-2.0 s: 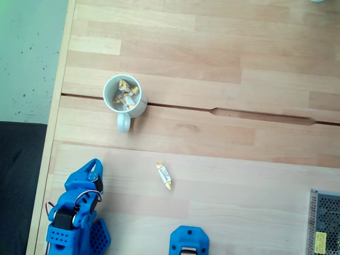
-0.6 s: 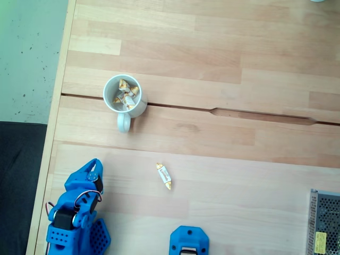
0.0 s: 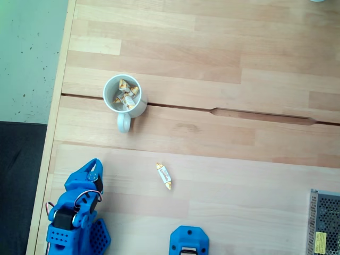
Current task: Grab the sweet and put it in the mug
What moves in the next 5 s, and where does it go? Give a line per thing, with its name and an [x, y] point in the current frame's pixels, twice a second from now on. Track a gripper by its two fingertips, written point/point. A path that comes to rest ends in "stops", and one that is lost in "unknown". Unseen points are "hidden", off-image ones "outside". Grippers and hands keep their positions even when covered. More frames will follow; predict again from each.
blue robot gripper: [98, 161]/[100, 164] [98, 161]/[100, 164] [98, 165]/[101, 167] [99, 173]/[102, 175] [100, 182]/[103, 184] [107, 186]/[109, 188] [117, 188]/[120, 191] [129, 188]/[132, 190] [144, 177]/[147, 179] [158, 168]/[161, 169] [162, 165]/[167, 162]

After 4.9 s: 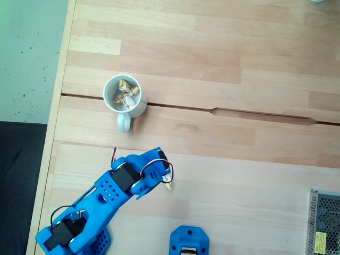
blue robot gripper: [161, 166]/[165, 164] [165, 163]/[174, 151] [166, 164]/[177, 152] [165, 168]/[177, 155] [164, 171]/[177, 159] [162, 168]/[174, 154] [161, 167]/[175, 148] [160, 171]/[175, 150] [159, 177]/[175, 156] [160, 178]/[175, 158] [158, 180]/[173, 162]

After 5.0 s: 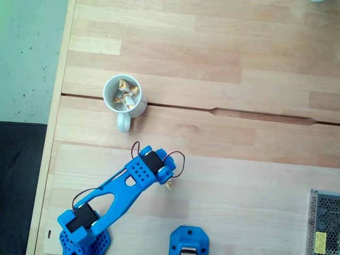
blue robot gripper: [158, 180]/[173, 162] [156, 181]/[171, 165] [155, 183]/[168, 169] [154, 184]/[166, 171] [153, 185]/[165, 172] [152, 186]/[163, 173] [153, 184]/[165, 170] [154, 183]/[167, 168] [153, 180]/[166, 165] [154, 178]/[167, 161] [155, 178]/[168, 161]

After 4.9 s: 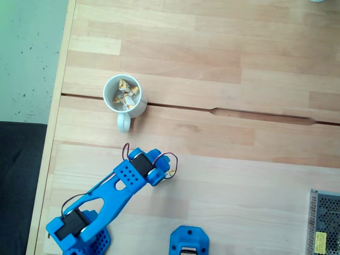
blue robot gripper: [155, 178]/[168, 161] [155, 178]/[169, 163] [155, 179]/[162, 158] [158, 183]/[159, 159] [162, 188]/[161, 165] [163, 188]/[163, 165] [166, 189]/[166, 166] [169, 189]/[169, 167] [170, 188]/[169, 167] [168, 184]/[166, 165] [167, 183]/[165, 166]

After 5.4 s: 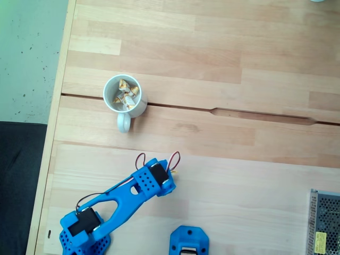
white and gold wrapped sweet: [164, 177] [166, 177] [175, 177] [178, 167] [181, 156] [161, 135] [137, 111] [123, 97] [115, 96] [122, 97] [129, 96]
blue robot gripper: [167, 183]/[165, 167] [167, 182]/[166, 174] [175, 180]/[177, 172] [177, 169]/[182, 163] [179, 158]/[188, 154] [159, 137]/[169, 132] [134, 112]/[144, 106] [121, 98]/[131, 91] [111, 96]/[120, 88] stops

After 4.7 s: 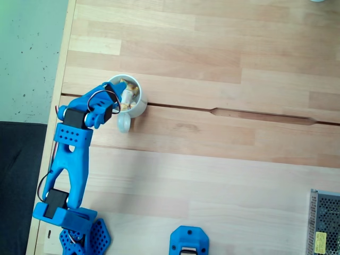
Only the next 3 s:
blue robot gripper: [113, 97]/[125, 84] [113, 97]/[120, 88] [99, 112]/[105, 106] [98, 134]/[103, 128] [100, 153]/[103, 148] [101, 157]/[103, 152] [101, 157]/[104, 152]

